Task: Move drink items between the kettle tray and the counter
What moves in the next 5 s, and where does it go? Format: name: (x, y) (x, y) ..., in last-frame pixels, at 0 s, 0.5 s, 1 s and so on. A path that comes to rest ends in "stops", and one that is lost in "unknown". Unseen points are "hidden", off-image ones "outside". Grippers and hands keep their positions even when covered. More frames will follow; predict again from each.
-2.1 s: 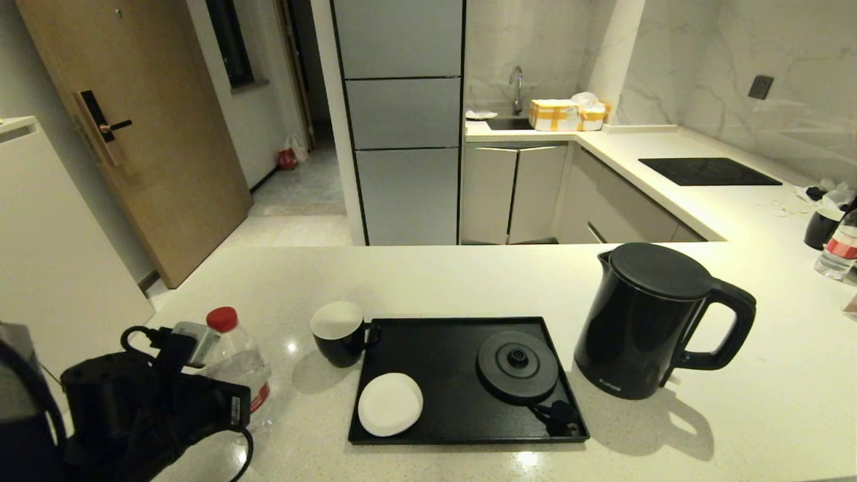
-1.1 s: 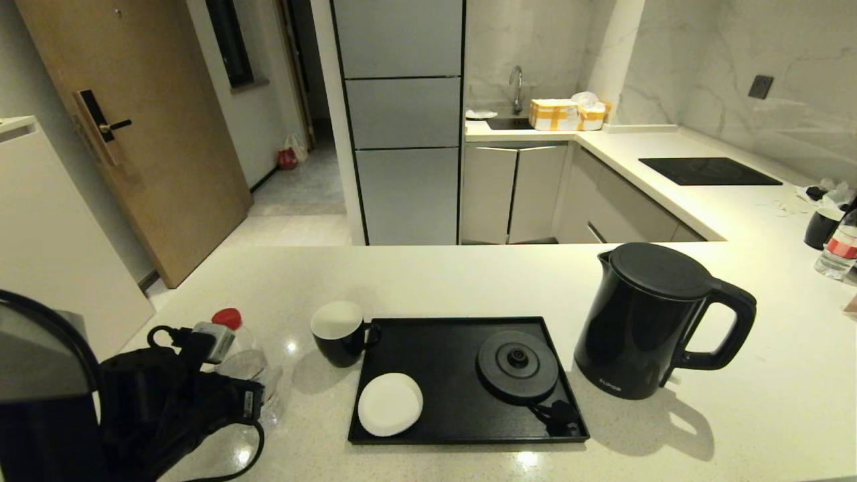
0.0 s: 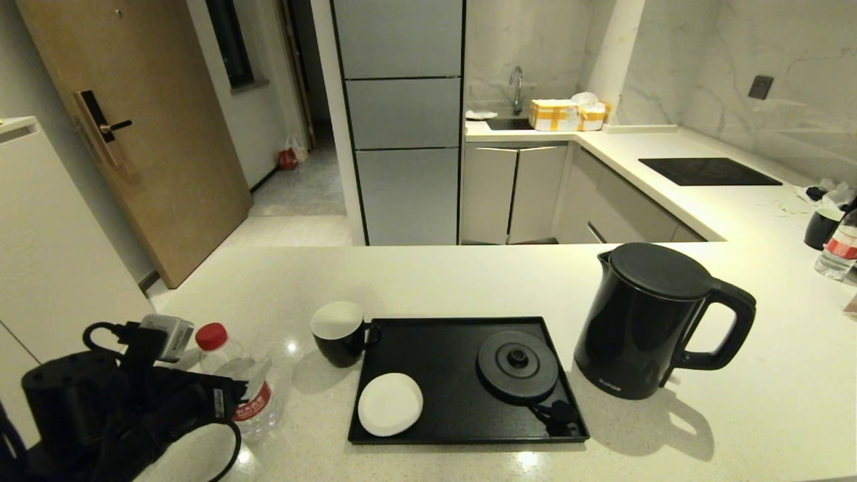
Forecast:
robot's left gripper: (225, 365) (183, 299) (76, 242) outside outside outside outside outside outside (61, 445) (190, 393)

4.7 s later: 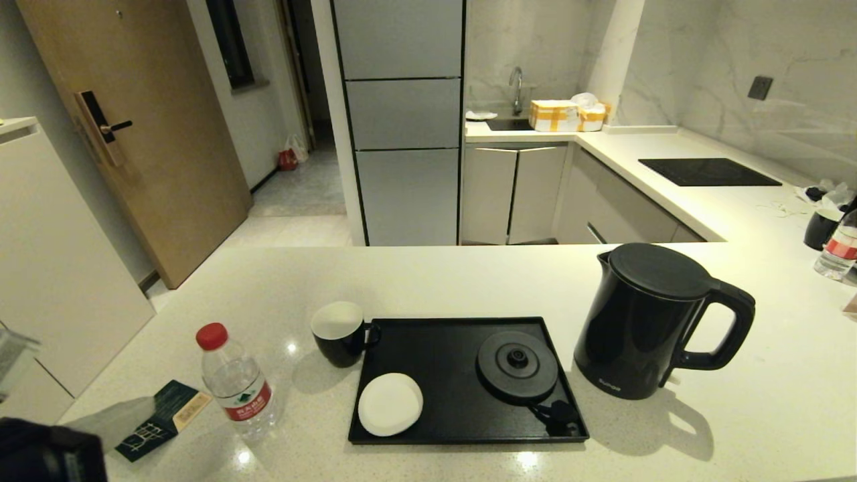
clear water bottle with red cap: (236, 382) (236, 380) (234, 378) (234, 378) (236, 378) (287, 328) (338, 278) (409, 273) (430, 298) (435, 312) (446, 320)
robot's left gripper: (122, 416) (206, 388) (208, 386) (226, 372) (234, 377) (241, 345) (311, 268) (410, 267) (431, 288) (438, 305) (448, 311)

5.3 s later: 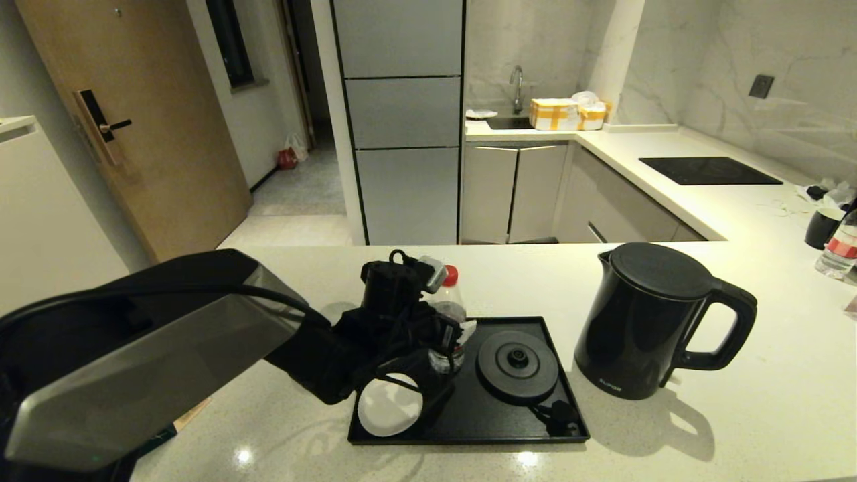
robot's left gripper: (449, 312) (444, 317) (415, 320) (354, 316) (290, 359) (290, 373) (281, 372) (293, 371) (303, 368) (316, 369) (326, 361)

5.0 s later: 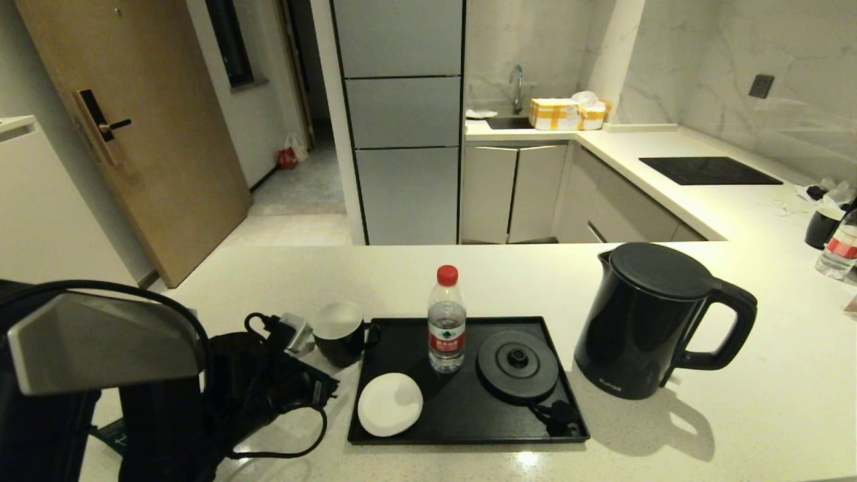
robot's left gripper: (326, 361) (328, 350) (333, 344) (335, 336) stops

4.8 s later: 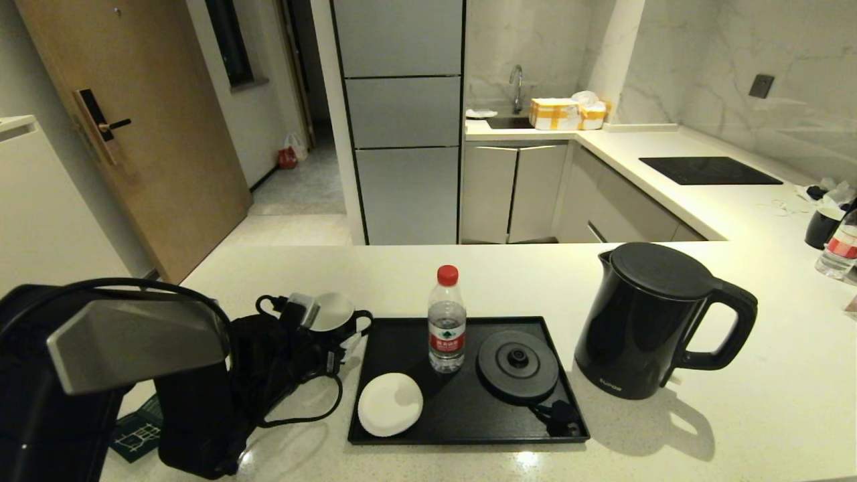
black mug with white interior: (335, 325) (359, 346) (382, 367) (389, 376) stops
robot's left gripper: (333, 332) (356, 348) (376, 379) (383, 388) (386, 389) (387, 395) (382, 401) (372, 406) (359, 406) (304, 333) (159, 232)

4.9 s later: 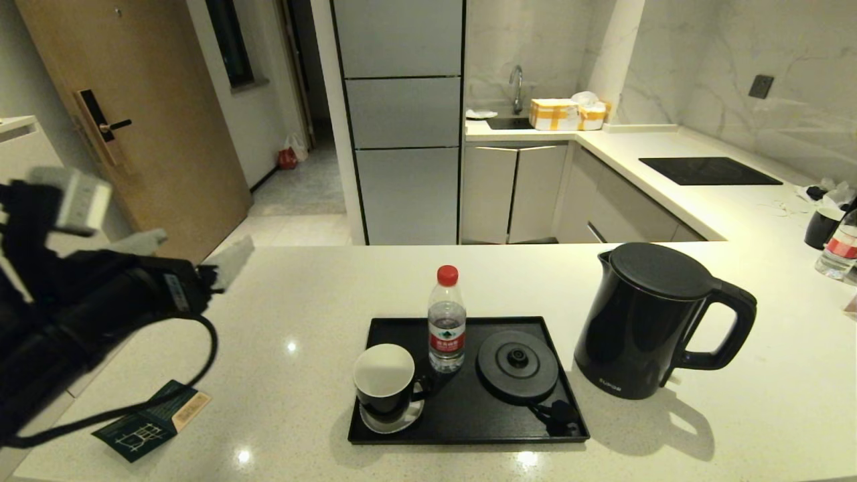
robot's left gripper: (189, 245) outside outside outside outside outside outside outside stops
robot's right gripper: outside outside outside outside outside outside outside outside outside outside (811, 387)

